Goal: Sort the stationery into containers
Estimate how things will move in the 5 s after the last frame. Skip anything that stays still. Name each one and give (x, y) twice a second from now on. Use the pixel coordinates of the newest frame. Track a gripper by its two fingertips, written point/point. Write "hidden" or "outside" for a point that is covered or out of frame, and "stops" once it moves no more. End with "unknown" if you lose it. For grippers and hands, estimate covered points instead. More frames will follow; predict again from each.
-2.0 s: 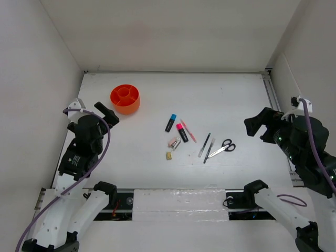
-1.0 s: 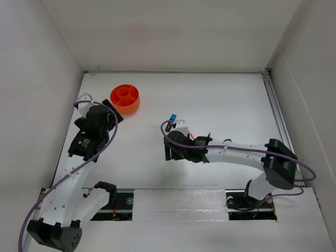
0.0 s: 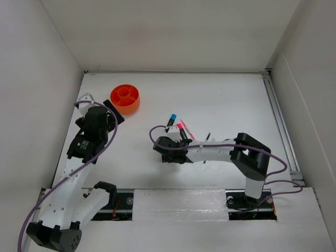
small yellow eraser: hidden hidden hidden hidden (159, 143) (158, 135) (159, 132) hidden hidden hidden hidden
robot's left gripper: (99, 125)/(117, 113) (99, 125)/(118, 113) (99, 125)/(118, 113) (102, 123)/(121, 113) (138, 123)/(153, 122) (148, 126)/(160, 128) (150, 126)/(159, 128) (153, 127)/(160, 129) (156, 127)/(159, 128) stops
robot's right gripper: (165, 157)/(173, 156) (165, 156)/(171, 155) (165, 157)/(170, 156) (167, 158)/(171, 157) (159, 147)/(162, 145) (157, 136)/(160, 133) (158, 131)/(161, 128) (156, 133)/(158, 130) (154, 133)/(157, 130) (153, 132)/(156, 128) (154, 130)/(157, 127)

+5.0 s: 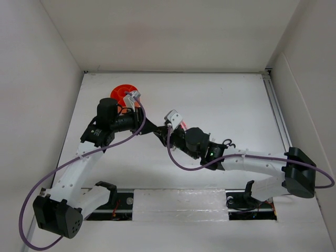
small yellow eraser: hidden hidden (149, 124) (139, 113) (133, 91) hidden hidden hidden hidden hidden hidden
robot's left gripper: (157, 127)/(158, 127) (156, 126)/(157, 126) (148, 120)/(149, 120) (138, 110)/(140, 110) (127, 82)/(128, 81) (118, 77)/(119, 76) (110, 78)/(111, 77) (114, 76)/(115, 75) (118, 81)/(119, 80) (121, 82)/(122, 81) (121, 84)/(122, 83)
robot's right gripper: (154, 130)/(157, 127) (152, 131)/(159, 124) (153, 135)/(166, 121) (173, 135)/(189, 123) (194, 131)/(213, 126) (201, 135)/(218, 130) (193, 142)/(211, 136) (192, 147)/(209, 140) (190, 148)/(207, 142) (192, 148)/(208, 142) (195, 148)/(211, 142)

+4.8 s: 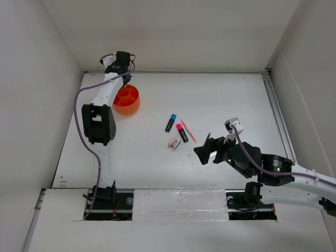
robot's left gripper: (122, 83)/(123, 82) (121, 85)/(122, 84) (121, 87)/(122, 86) (120, 88)/(123, 85) (108, 81)/(121, 68) (97, 88)/(112, 73) (103, 122)/(120, 111) (108, 119)/(125, 110) (111, 119)/(129, 111) stops
robot's right gripper: (194, 148)/(211, 141) (195, 147)/(212, 142) (195, 148)/(212, 142) (195, 148)/(211, 142) (193, 148)/(210, 142) (201, 135)/(218, 134) (191, 140)/(209, 138) (193, 131)/(208, 130) (190, 134)/(200, 132) (191, 131)/(201, 129) (191, 134)/(197, 132)

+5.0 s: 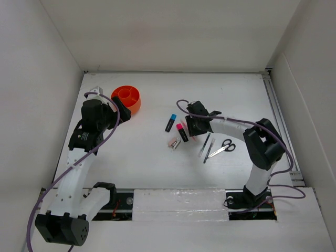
thin pink pen: (188, 130) (190, 128) (176, 123) (156, 122) (143, 116) (132, 99) (122, 81) (119, 78) hidden hidden hidden
robot's left gripper: (112, 119)/(129, 111) (112, 119)/(129, 111) (135, 119)/(149, 115) (143, 118)/(152, 117) (146, 117)/(148, 117) (142, 111)/(143, 111) (119, 71)/(120, 71) (113, 71)/(114, 70) (116, 80)/(117, 80) (119, 82)/(120, 82) (112, 86)/(128, 81)
robot's right gripper: (191, 134)/(197, 133) (192, 134)/(192, 134) (183, 126)/(183, 126) (154, 131)/(154, 131) (149, 130)/(149, 130) (143, 135)/(155, 127) (178, 136)/(192, 128) (200, 144)/(213, 136) (199, 147)/(213, 139) stops

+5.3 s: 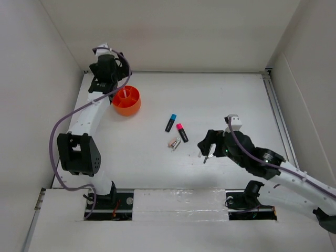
dark pen with clear cap: (209, 151) (209, 151) (209, 151) (209, 150) (210, 148) (210, 147) (193, 135) (174, 123) (162, 122) (152, 128) (146, 129)
robot's left gripper: (107, 74)/(125, 67) (96, 91)/(116, 82) (105, 118)/(123, 111) (103, 117)/(122, 110) (102, 117)/(121, 110) (102, 117)/(121, 111) (127, 117)/(143, 118) (142, 120)/(152, 127) (147, 123)/(153, 133) (147, 124)/(152, 136) (147, 125)/(152, 136)
robot's right gripper: (199, 144)/(216, 143) (214, 142)/(223, 146) (210, 142)/(215, 143) (210, 144)/(214, 145) (212, 143)/(213, 143) (211, 141)/(212, 141) (204, 122)/(206, 123) (171, 113)/(172, 113) (159, 110)/(161, 109) (148, 118)/(149, 116) (142, 123)/(143, 122)

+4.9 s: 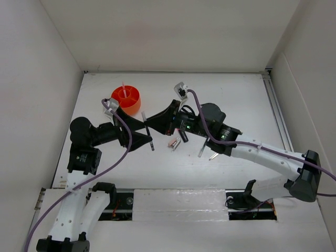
dark pen with clear cap: (148, 131) (141, 120) (134, 109) (125, 97) hidden hidden hidden hidden hidden (128, 93) (128, 93)
robot's left gripper: (147, 124)/(152, 137) (148, 129)/(150, 132) (148, 126)/(148, 127) (122, 88)/(123, 87) (109, 74)/(110, 73) (111, 76)/(112, 75) (115, 80)/(116, 79) (115, 81)/(118, 79) (103, 79)/(120, 69) (90, 70)/(109, 60) (110, 106)/(128, 99)
robot's right gripper: (144, 122)/(145, 120) (139, 126)/(140, 125) (137, 130)/(144, 118) (176, 130)/(184, 117) (193, 142)/(200, 130) (192, 146)/(200, 134) (192, 146)/(200, 134) (195, 146)/(202, 134) (191, 137)/(204, 132) (200, 133)/(213, 137) (202, 138)/(213, 141)

